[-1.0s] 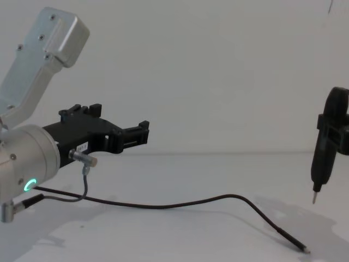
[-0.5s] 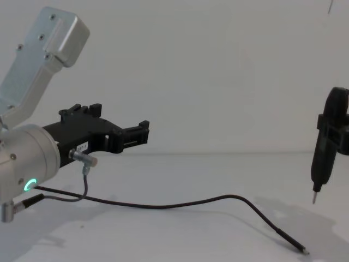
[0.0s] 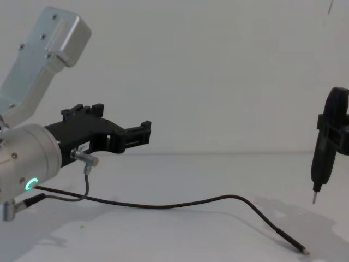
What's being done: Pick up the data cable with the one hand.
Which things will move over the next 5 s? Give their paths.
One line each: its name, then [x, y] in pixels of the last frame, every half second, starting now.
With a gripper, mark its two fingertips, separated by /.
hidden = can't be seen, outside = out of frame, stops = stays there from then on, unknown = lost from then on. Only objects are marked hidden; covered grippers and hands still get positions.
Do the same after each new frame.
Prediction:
black data cable: [164, 207] [164, 207] [164, 207] [164, 207] [164, 207] [164, 207] [164, 206] [161, 204] [162, 206] [162, 204] [160, 199]
black voltage tester pen: [329, 140] [329, 140] [329, 140] [329, 140] [329, 140] [329, 140] [329, 140] [329, 140] [329, 140] [329, 139] [331, 132]
left gripper: [149, 132]/[100, 112] [171, 144]/[127, 123] [203, 161]/[164, 141] [229, 179]/[197, 157] [236, 193]/[208, 169] [240, 199]/[214, 175] [243, 205]/[219, 181] [241, 204]/[224, 188] [234, 199]/[229, 193] [231, 191]/[228, 187] [228, 181]/[226, 178]
right gripper: [320, 122]/[334, 119] [320, 122]/[334, 119] [320, 122]/[334, 119] [320, 122]/[334, 119] [320, 122]/[334, 119] [320, 122]/[334, 119] [320, 122]/[334, 119] [320, 122]/[334, 119] [320, 122]/[334, 119] [321, 121]/[334, 118] [323, 115]/[337, 112]

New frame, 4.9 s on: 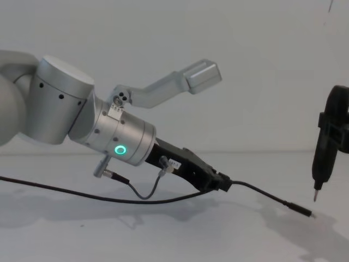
black data cable: [161, 201] [159, 189] [154, 176] [149, 164] [147, 159] stops
black voltage tester pen: [330, 138] [338, 110] [333, 80] [321, 76] [324, 70] [320, 79] [313, 85] [310, 88] stops
left gripper: [229, 185]/[226, 181] [225, 169]/[222, 165] [214, 156]/[212, 152] [203, 142]/[202, 139] [200, 138]/[198, 134] stops
right gripper: [321, 121]/[335, 117] [330, 93]/[344, 91] [329, 60]/[341, 59] [318, 55]/[329, 55] [320, 50]/[330, 50] [315, 59]/[326, 59] [307, 65]/[318, 65] [303, 68]/[314, 68] stops

